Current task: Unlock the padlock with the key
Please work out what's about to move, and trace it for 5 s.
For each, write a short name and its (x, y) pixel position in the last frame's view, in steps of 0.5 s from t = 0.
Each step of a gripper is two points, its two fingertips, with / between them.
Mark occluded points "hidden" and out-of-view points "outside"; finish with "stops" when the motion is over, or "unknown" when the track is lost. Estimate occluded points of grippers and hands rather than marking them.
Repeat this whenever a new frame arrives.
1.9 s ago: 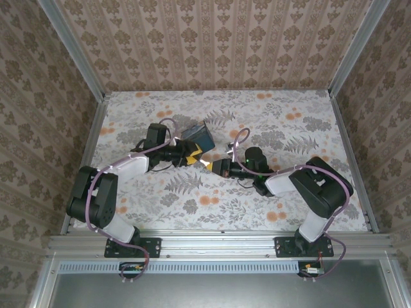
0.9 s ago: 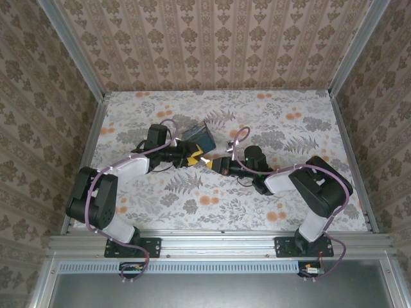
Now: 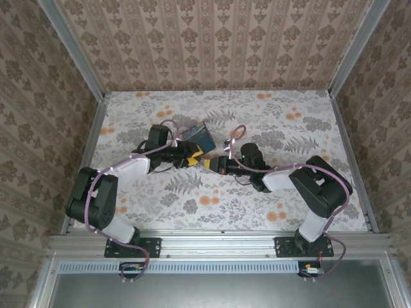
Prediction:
blue Starry Night tin box: (196, 141) (198, 142) (191, 148) (189, 153) stops
small black padlock: (196, 158) (197, 157) (191, 160) (191, 164) (191, 164) (192, 163) (192, 163) (193, 162) (193, 162) (196, 161) (206, 160)
silver key on ring: (202, 161) (201, 160) (194, 167) (197, 167) (197, 167) (197, 166) (198, 165) (198, 165) (199, 165) (201, 164) (211, 162)
robot's left gripper: (200, 158)/(202, 153) (201, 156)/(203, 151) (193, 160)/(195, 155) (192, 165)/(195, 160) (192, 165)/(195, 160) (193, 165)/(195, 160) (193, 164)/(196, 159) (196, 161)/(198, 157) (196, 158)/(196, 158) (190, 162)/(193, 156) (178, 159)/(185, 152)
robot's right gripper: (205, 164)/(205, 164) (202, 160)/(203, 160) (215, 168)/(219, 167) (206, 169)/(209, 160) (199, 168)/(201, 162) (198, 168)/(200, 163) (198, 164)/(198, 163) (203, 162)/(203, 161) (203, 162)/(203, 162) (206, 160)/(206, 160) (215, 160)/(215, 160)

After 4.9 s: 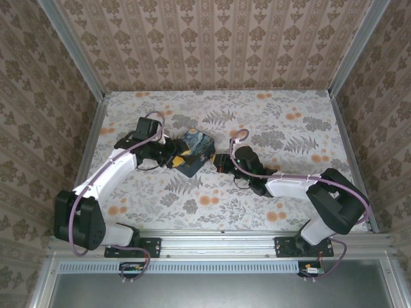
small black padlock: (204, 158) (209, 166) (209, 167) (209, 167) (208, 165) hidden hidden hidden hidden (209, 161) (209, 159)
silver key on ring: (210, 158) (215, 172) hidden hidden hidden hidden hidden hidden hidden (215, 175) (213, 172)
robot's left gripper: (183, 160)/(189, 152) (165, 150)/(176, 146) (154, 139)/(165, 136) (154, 137)/(165, 133) (155, 132)/(166, 129) (154, 133)/(165, 130) (154, 132)/(165, 129) (155, 132)/(165, 129) (155, 132)/(166, 128) (160, 143)/(171, 140) (170, 153)/(180, 150)
robot's right gripper: (214, 157)/(214, 157) (217, 171)/(220, 171) (212, 167)/(219, 166) (210, 169)/(218, 166) (207, 170)/(217, 166) (205, 168)/(216, 164) (206, 169)/(217, 165) (204, 170)/(215, 166) (207, 170)/(214, 167) (210, 167)/(214, 167) (206, 159)/(210, 160)

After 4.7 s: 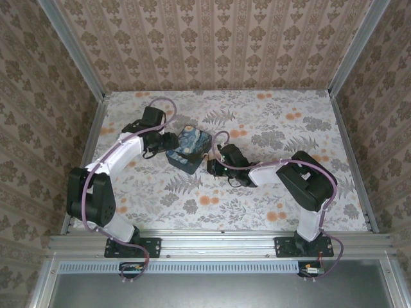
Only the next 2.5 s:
small black padlock: (209, 161) (209, 157) (226, 151) (230, 153) stops
silver key on ring: (215, 175) (211, 169) (227, 163) (231, 163) stops
robot's left gripper: (165, 147)/(175, 145) (171, 153)/(181, 151) (172, 147)/(183, 145) (148, 136)/(166, 128) (121, 152)/(144, 149) (123, 148)/(145, 147)
robot's right gripper: (209, 165)/(213, 165) (207, 156)/(211, 158) (224, 152)/(229, 154) (245, 156)/(266, 159) (284, 151)/(307, 154) (277, 146)/(299, 148)

